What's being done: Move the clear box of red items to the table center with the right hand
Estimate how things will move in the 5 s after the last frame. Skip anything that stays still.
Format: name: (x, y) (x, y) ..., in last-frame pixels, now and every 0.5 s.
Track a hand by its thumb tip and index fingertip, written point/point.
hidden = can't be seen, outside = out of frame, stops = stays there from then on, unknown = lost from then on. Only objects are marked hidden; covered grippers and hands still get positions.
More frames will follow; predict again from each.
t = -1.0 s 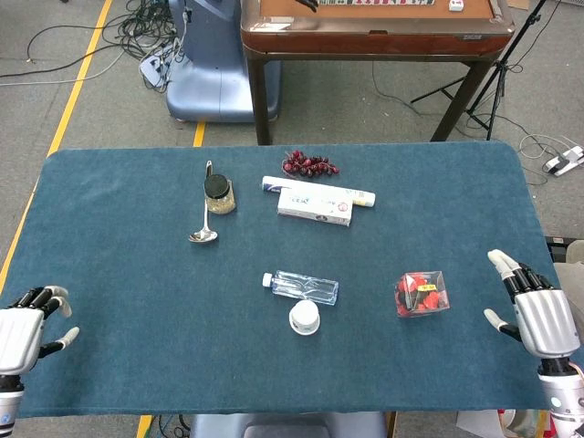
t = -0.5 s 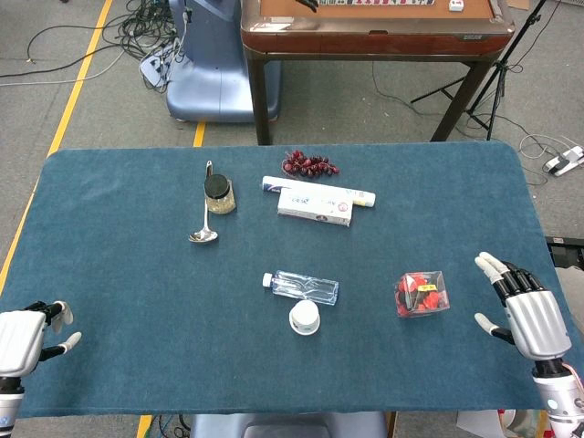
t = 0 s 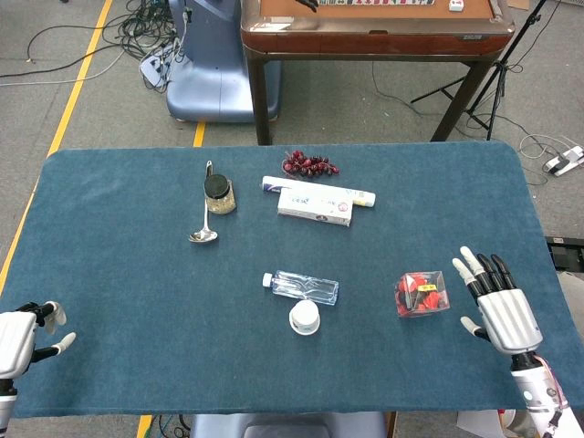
clear box of red items: (422, 294) (422, 294) (410, 284) (398, 275) (385, 264) (368, 255) (347, 249) (327, 247) (315, 245) stops
left robot hand: (75, 335)/(62, 311) (73, 335)/(68, 297) (70, 336)/(64, 293) (68, 336)/(62, 294) (66, 336)/(58, 294) (62, 336)/(54, 294) (59, 336)/(50, 294) (55, 336)/(46, 294) (53, 337)/(44, 295) (60, 339)/(54, 297) (72, 342)/(68, 300)
right robot hand: (463, 319)/(454, 260) (445, 310)/(432, 255) (429, 297)/(413, 243) (416, 287)/(400, 234) (404, 273)/(386, 220) (387, 261)/(367, 209) (367, 253)/(347, 203) (346, 248)/(325, 201) (341, 247)/(319, 199) (399, 264)/(383, 209) (482, 297)/(481, 234)

